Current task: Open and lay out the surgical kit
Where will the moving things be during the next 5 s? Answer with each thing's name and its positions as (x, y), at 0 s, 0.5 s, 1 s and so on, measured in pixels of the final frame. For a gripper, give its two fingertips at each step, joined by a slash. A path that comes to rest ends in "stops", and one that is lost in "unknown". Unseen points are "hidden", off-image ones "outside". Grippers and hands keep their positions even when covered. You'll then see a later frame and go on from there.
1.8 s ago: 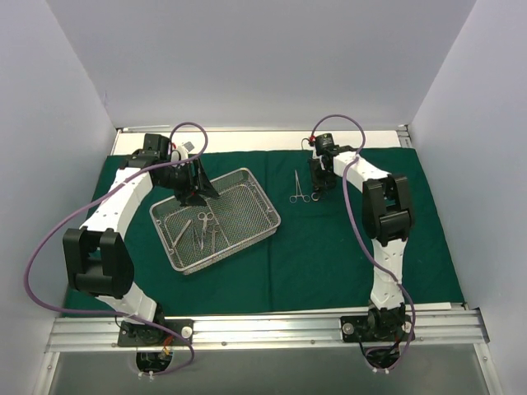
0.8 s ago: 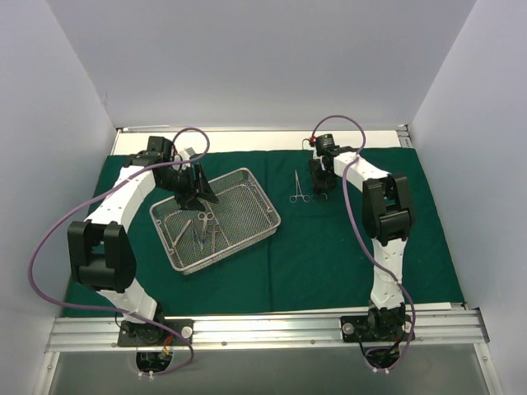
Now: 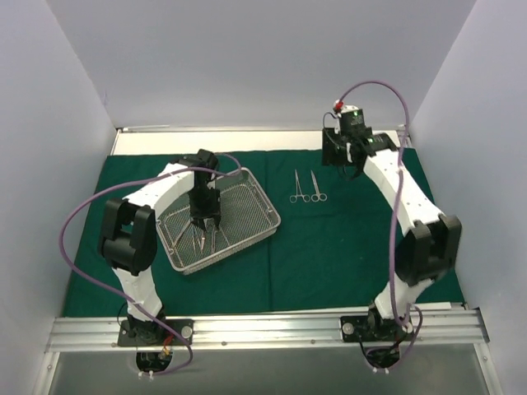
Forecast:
left gripper: (204, 230)/(218, 228) (205, 231)/(218, 229) (208, 231)/(219, 230) (211, 231)/(218, 230) (214, 228)/(216, 227) (213, 223)/(215, 222) (210, 223)/(213, 222) stops
right gripper: (324, 165)/(335, 165) (324, 177)/(334, 178) (324, 184)/(333, 186) (324, 184)/(333, 186) (306, 189)/(315, 191) (260, 201)/(268, 205) (225, 223)/(234, 229) (212, 234)/(220, 239) (207, 236)/(215, 240) (205, 235)/(212, 240) (210, 238)/(218, 243)

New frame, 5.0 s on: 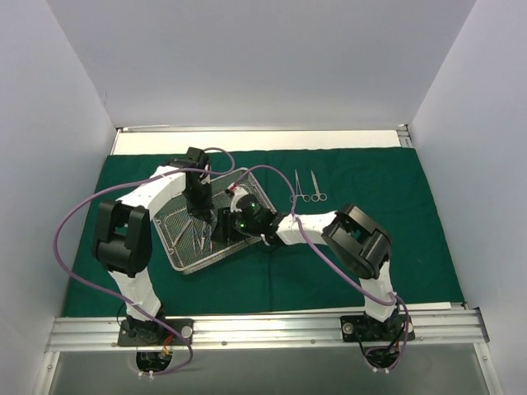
slender steel ring-handled scissors: (210, 231) (211, 230) (212, 230) (216, 215) (223, 191) (228, 171) hidden hidden hidden hidden hidden
left gripper: (208, 223)/(211, 222) (209, 222)/(212, 221) (210, 222)/(213, 221) (213, 215)/(216, 214) (217, 205)/(221, 202) (222, 200)/(227, 195) (232, 217)/(237, 212) (241, 235)/(248, 229) (249, 250)/(256, 244) (241, 248)/(249, 241) (213, 206)/(222, 199)
right gripper: (211, 238)/(218, 243) (212, 231)/(219, 236) (210, 233)/(214, 236) (213, 218)/(216, 221) (220, 192)/(222, 195) (228, 174)/(229, 177) (239, 196)/(241, 198) (251, 217)/(253, 220) (260, 236)/(262, 239) (264, 233)/(266, 236) (298, 202)/(300, 204)

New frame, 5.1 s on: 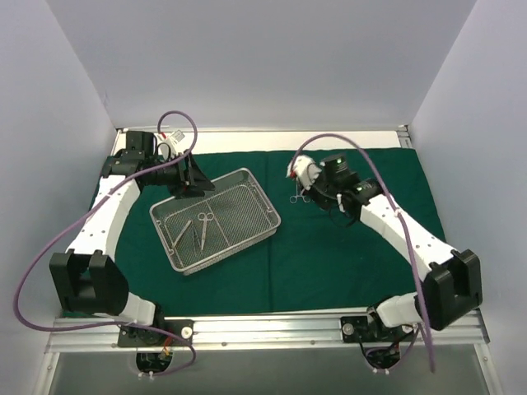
left gripper: (205, 195)/(215, 188) (207, 199)/(217, 192) (208, 198)/(218, 191) (206, 202)/(216, 195) (203, 207)/(214, 201) (200, 212)/(212, 207) (196, 217)/(210, 213) (195, 221)/(208, 218) (197, 225)/(209, 223) (199, 228)/(209, 227) (202, 230)/(207, 229)
right gripper: (306, 194)/(309, 196) (330, 188)/(333, 188) (331, 184)/(334, 184) (328, 183)/(334, 184) (324, 181)/(331, 182) (321, 179)/(329, 180) (317, 177)/(327, 178) (314, 176)/(325, 177) (312, 177)/(323, 179) stops

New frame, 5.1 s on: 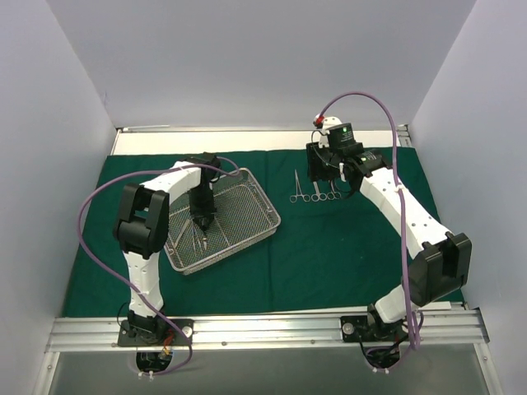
steel surgical scissors: (204, 230) (207, 228) (211, 225) (214, 225) (216, 225) (216, 225) (216, 226) (216, 227) (214, 226) (214, 220) (216, 217)
left gripper: (203, 230)/(207, 230) (206, 229)/(209, 228) (211, 226)/(213, 225) (210, 223)/(214, 222) (207, 222)/(214, 220) (206, 226)/(216, 223) (212, 231)/(219, 229) (215, 232)/(217, 231) (214, 230)/(217, 230) (214, 225)/(217, 225) (215, 222)/(218, 221)
right gripper: (310, 179)/(320, 181) (287, 183)/(297, 186) (239, 191)/(248, 195) (227, 196)/(236, 199) (254, 185)/(263, 189) (294, 168)/(303, 173) (298, 174)/(307, 179) (283, 183)/(292, 188) (252, 189)/(260, 194) (232, 197)/(241, 203) (228, 201)/(237, 207)

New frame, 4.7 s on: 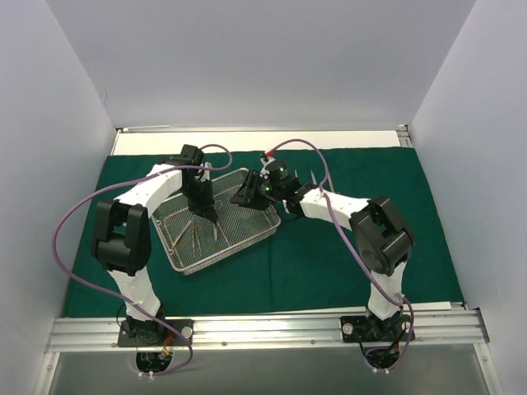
steel surgical scissors: (215, 218) (216, 217) (217, 216) (217, 215) (222, 216) (228, 202) (233, 194) (235, 197) (234, 196) (236, 197) (243, 201)
left gripper: (215, 223)/(217, 222) (216, 221)/(218, 221) (217, 221)/(219, 220) (217, 219)/(220, 219) (214, 217)/(222, 213) (219, 217)/(230, 212) (222, 217)/(233, 212) (225, 211)/(238, 205) (231, 212)/(241, 207) (236, 214)/(241, 211) (245, 214)/(248, 211)
right gripper: (231, 200)/(240, 206) (225, 202)/(235, 207) (220, 202)/(229, 207) (215, 200)/(221, 204) (219, 201)/(221, 204) (226, 188)/(227, 190) (231, 180)/(233, 182) (235, 183)/(236, 185) (234, 180)/(236, 183) (239, 178)/(246, 184) (272, 201)/(282, 211)

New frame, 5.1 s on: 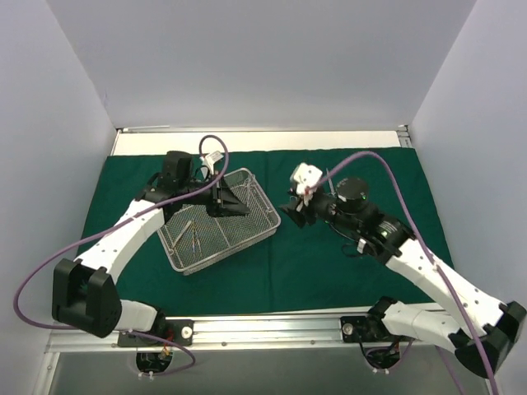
steel surgical scissors: (245, 202) (241, 214) (239, 222) (240, 224) (242, 223) (244, 221) (245, 219) (247, 219) (247, 212) (269, 193) (315, 166)
left gripper: (247, 214)/(249, 211) (245, 222)/(247, 218) (243, 228)/(245, 225) (244, 229)/(246, 226) (247, 227)/(248, 223) (248, 225)/(250, 221) (250, 223)/(251, 219) (251, 222)/(252, 218) (250, 216)/(252, 210) (239, 206)/(243, 199) (216, 197)/(225, 189)
right gripper: (280, 207)/(290, 217) (265, 202)/(271, 217) (252, 199)/(255, 216) (244, 196)/(248, 213) (244, 196)/(247, 212) (249, 197)/(253, 211) (251, 196)/(254, 213) (247, 194)/(251, 211) (244, 194)/(248, 205) (267, 185)/(270, 189) (316, 167)/(319, 167)

